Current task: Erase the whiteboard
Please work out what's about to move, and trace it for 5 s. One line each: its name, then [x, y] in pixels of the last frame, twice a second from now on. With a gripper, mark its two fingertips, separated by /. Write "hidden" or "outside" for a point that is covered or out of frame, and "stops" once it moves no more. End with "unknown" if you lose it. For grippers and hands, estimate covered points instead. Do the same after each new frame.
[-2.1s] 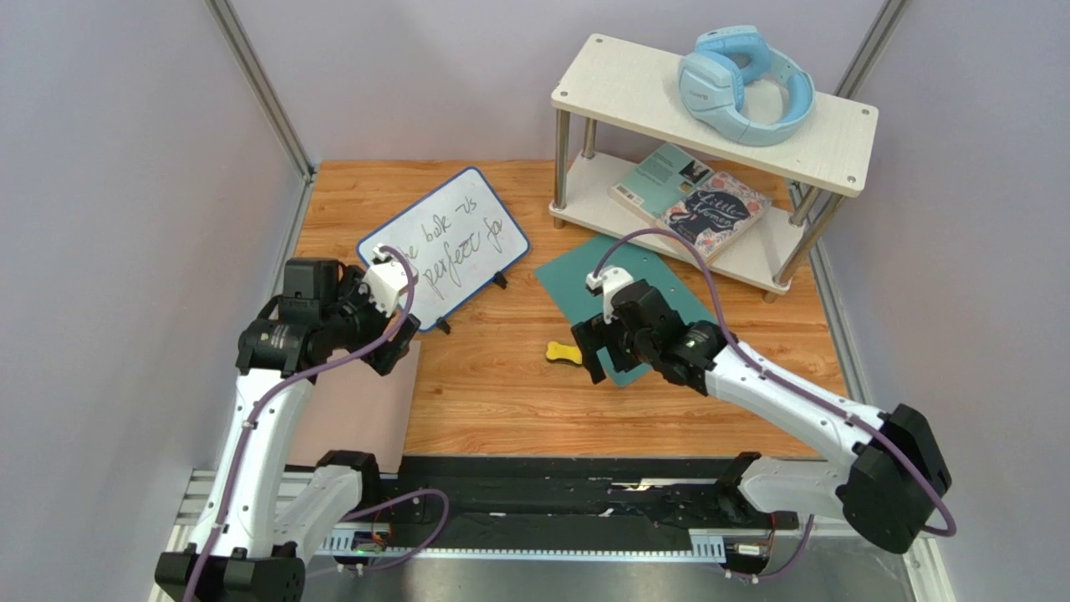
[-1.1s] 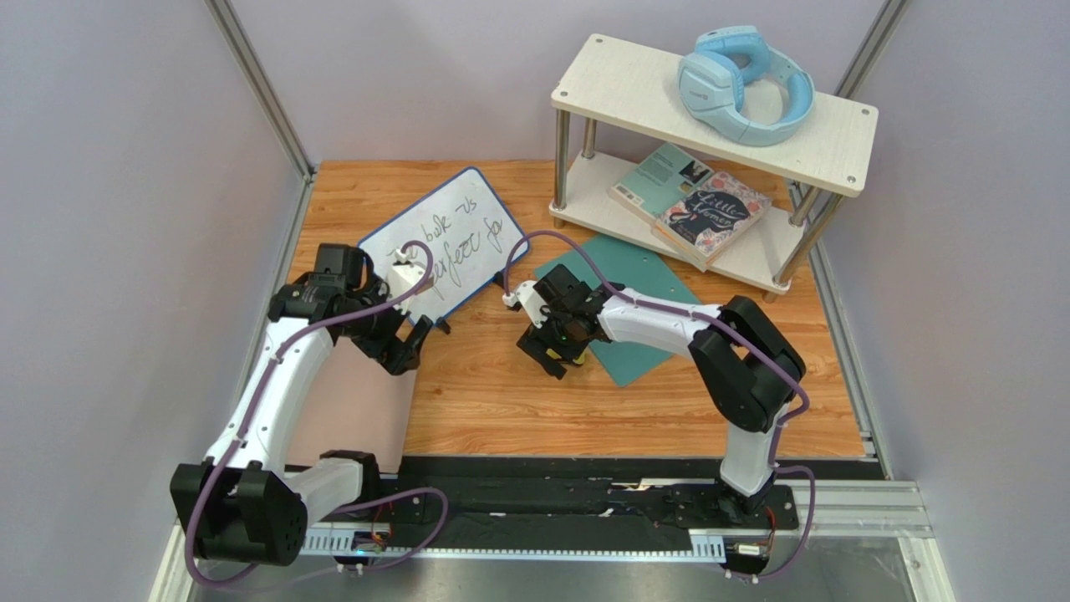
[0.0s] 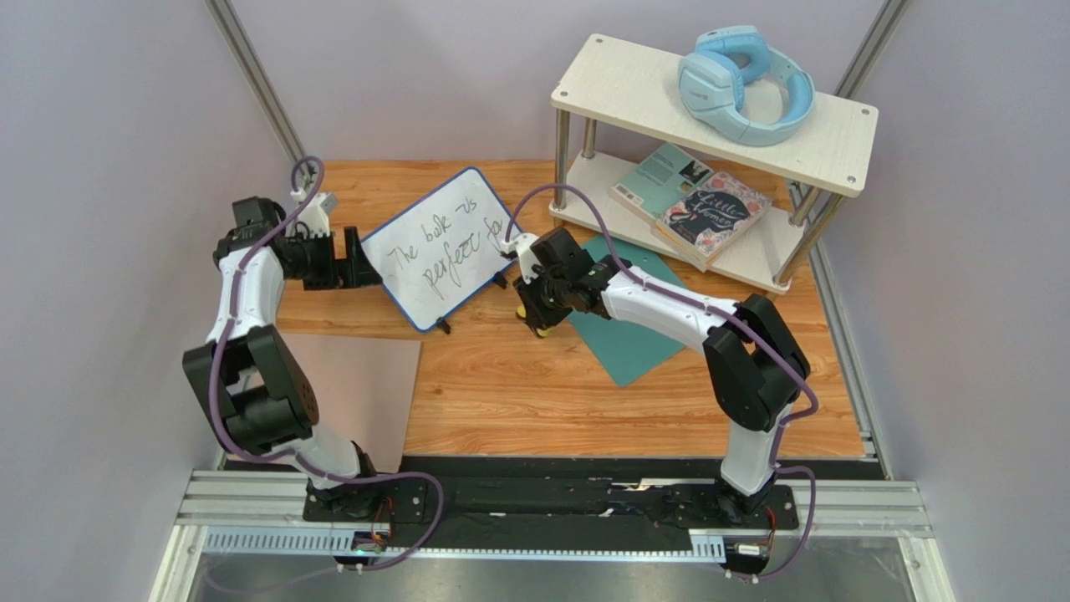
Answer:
yellow bone-shaped eraser: [533, 319] [496, 261] [481, 232] [476, 234] [433, 264] hidden hidden hidden hidden hidden hidden
robot's left gripper: [350, 281]/[383, 279] [362, 252]/[385, 247] [388, 236]/[388, 236] [385, 242]/[385, 242] [383, 239]/[383, 239] stops
robot's right gripper: [530, 323]/[534, 319] [496, 266]/[501, 263] [482, 234]/[487, 232] [484, 230]/[489, 228] [426, 267]/[431, 264] [443, 258]/[449, 255] [495, 240]/[500, 238] [413, 288]/[418, 284] [435, 273]/[440, 269] [475, 253]/[480, 250] [429, 277]/[434, 274]

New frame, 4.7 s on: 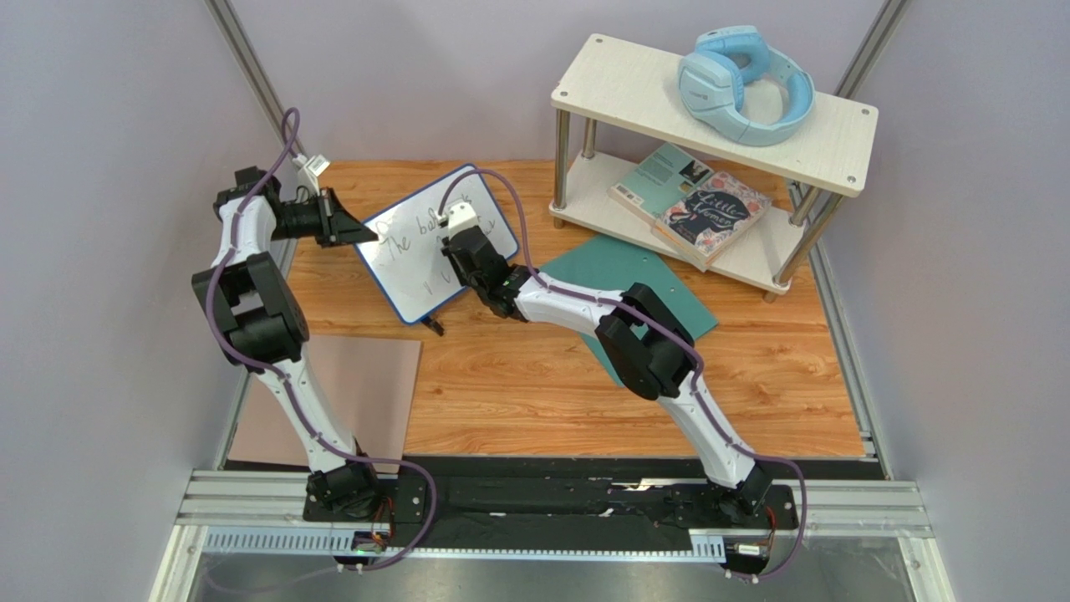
robot's right gripper: [460, 259]/[465, 257] [417, 286]/[423, 283] [409, 274]/[414, 271] [384, 245]/[389, 242] [394, 239]/[399, 236] [411, 220]/[416, 218] [396, 255]/[402, 252] [393, 264]/[398, 260] [394, 260]/[399, 256] [396, 240]/[401, 237] [459, 189]/[465, 187]

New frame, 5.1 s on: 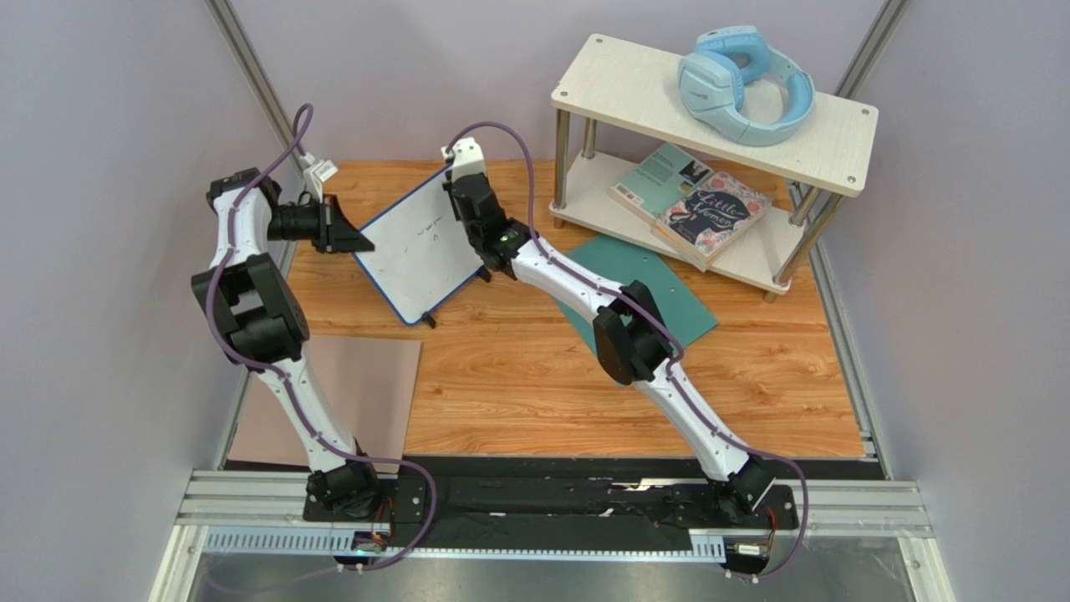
yellow bone-shaped eraser: hidden hidden hidden hidden hidden hidden [410, 229] [418, 212] [466, 175] [464, 174] [464, 187]
robot's right gripper: [462, 189]/[468, 187] [417, 234]/[422, 230] [399, 254]/[405, 251] [477, 199]/[482, 199] [501, 210]/[506, 210] [467, 234]/[473, 234] [412, 232]/[418, 231] [421, 213]/[427, 213] [478, 164]/[483, 165] [460, 177]/[466, 178] [454, 186]/[459, 186]

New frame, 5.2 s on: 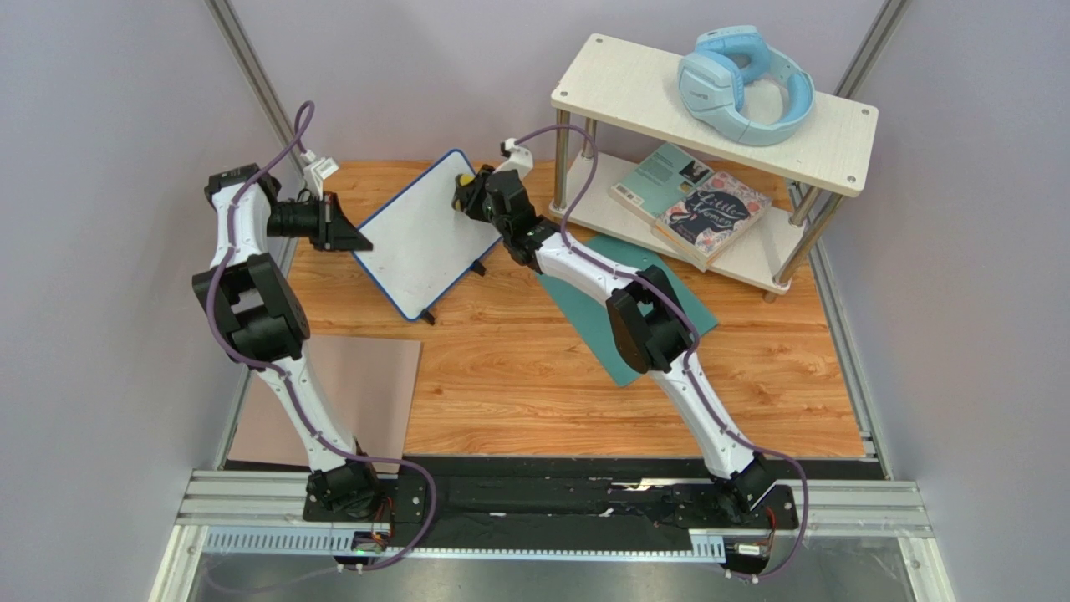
blue-framed whiteboard: [431, 236] [431, 236] [431, 236] [431, 234] [428, 225] [428, 218] [428, 214] [427, 204] [422, 207] [411, 215] [383, 236]
yellow bone-shaped eraser: [465, 191] [479, 218] [486, 232] [483, 230] [478, 215] [470, 219] [453, 239] [437, 234] [434, 238] [438, 246] [442, 249]
robot's left gripper: [374, 245]/[374, 245] [375, 245]/[375, 245] [375, 245]/[375, 245] [375, 246]/[375, 246] [375, 245]/[375, 245] [375, 244]/[375, 244] [372, 233]/[372, 233] [372, 224]/[372, 224] [365, 226]/[365, 226] [351, 217]/[351, 217] [327, 210]/[327, 210]
robot's right gripper: [461, 193]/[466, 195] [476, 218]/[480, 220] [484, 233]/[488, 237] [479, 230]/[484, 233] [477, 206]/[482, 208] [470, 227]/[475, 229] [449, 237]/[454, 239] [434, 234]/[439, 235] [429, 234]/[434, 236] [436, 244]/[441, 245] [439, 248]/[444, 249]

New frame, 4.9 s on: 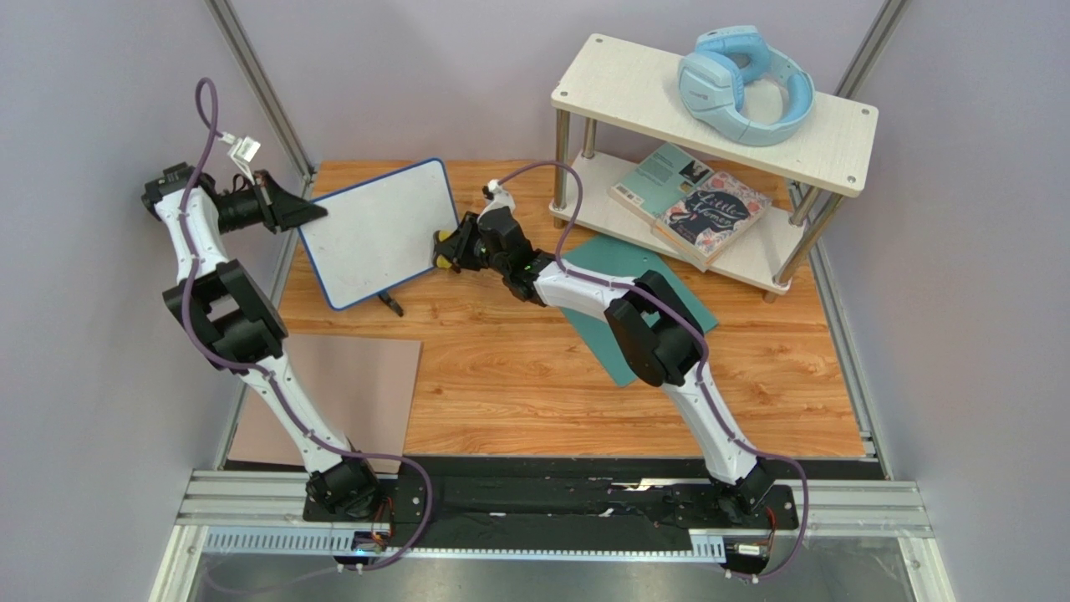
blue-framed whiteboard: [381, 234] [393, 242] stops
yellow bone-shaped eraser: [443, 249] [440, 251] [409, 252] [417, 265] hidden [402, 284] [393, 279] hidden hidden hidden hidden
robot's left gripper: [326, 209]/[326, 209] [338, 228]/[338, 228] [337, 230]/[337, 230] [338, 232]/[338, 232] [341, 237]/[341, 237] stops
robot's right gripper: [440, 248]/[444, 249] [435, 251]/[440, 252] [401, 263]/[406, 263] [417, 266]/[422, 266] [419, 287]/[425, 286] [402, 280]/[408, 279] [391, 279]/[397, 278] [388, 287]/[393, 285] [395, 283]/[401, 282] [420, 268]/[426, 267] [417, 269]/[423, 267]

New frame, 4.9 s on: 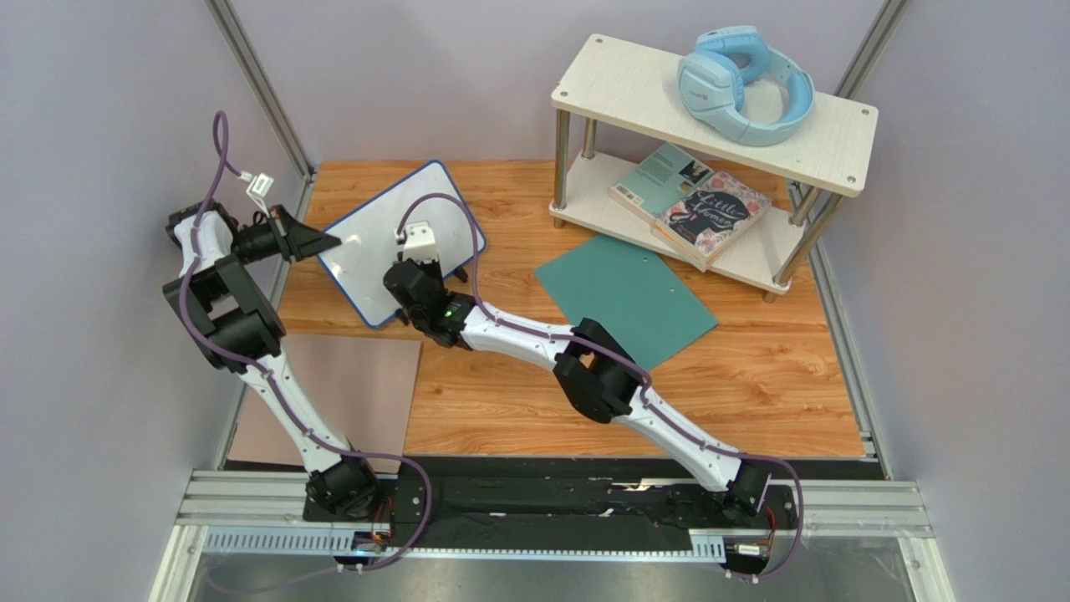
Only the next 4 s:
robot's left gripper: [341, 240]/[341, 240] [341, 240]/[341, 240] [341, 241]/[341, 241] [340, 245]/[341, 245] [337, 254]/[341, 255] [323, 252]/[335, 257] [290, 275]/[309, 268] [258, 286]/[301, 291] [309, 296]/[347, 310]
robot's right gripper: [419, 268]/[425, 266] [397, 275]/[403, 273] [449, 240]/[455, 240] [488, 213]/[495, 212] [506, 293]/[511, 291] [479, 307]/[513, 292] [487, 306]/[527, 292] [513, 294]/[557, 283] [581, 303]/[632, 296]

